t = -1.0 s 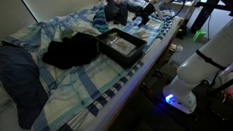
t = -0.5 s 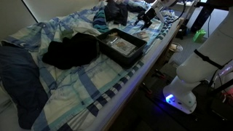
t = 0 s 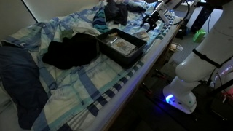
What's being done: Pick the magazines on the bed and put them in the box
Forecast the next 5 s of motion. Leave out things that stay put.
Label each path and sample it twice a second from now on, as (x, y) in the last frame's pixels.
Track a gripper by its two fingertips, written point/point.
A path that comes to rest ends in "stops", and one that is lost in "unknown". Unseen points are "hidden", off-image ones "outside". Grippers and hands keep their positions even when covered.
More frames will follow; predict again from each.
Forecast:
Zelda game case: (142, 36) (142, 36) (142, 36) (142, 36) (142, 36) (142, 36) (142, 36) (141, 36) (139, 35) (136, 34) (135, 32)
gripper: (147, 32)/(141, 27) (153, 33)/(147, 28) (153, 35)/(147, 30) (151, 36)/(145, 31) (150, 36)/(145, 31) (149, 37)/(144, 32) (150, 38)/(144, 33) (148, 38)/(143, 32) (146, 37)/(142, 31) (144, 35)/(142, 33) (143, 32)/(142, 31)

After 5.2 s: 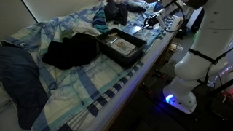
Zelda game case: (135, 31) (134, 26) (132, 20) (129, 13) (125, 14) (122, 22) (123, 31) (128, 38) (130, 41) stops
gripper: (142, 30)/(142, 29) (142, 24)/(141, 22) (141, 16)/(141, 15) (140, 8)/(140, 6) (136, 7)/(136, 5) (133, 15)/(133, 14) (132, 23)/(132, 22) (135, 30)/(135, 29) (136, 30)/(136, 29) (131, 31)/(131, 30) (132, 31)/(131, 30)

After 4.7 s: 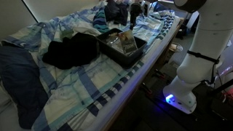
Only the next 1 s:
gripper: (131, 30)/(131, 30) (132, 32)/(132, 31) (134, 35)/(133, 31)

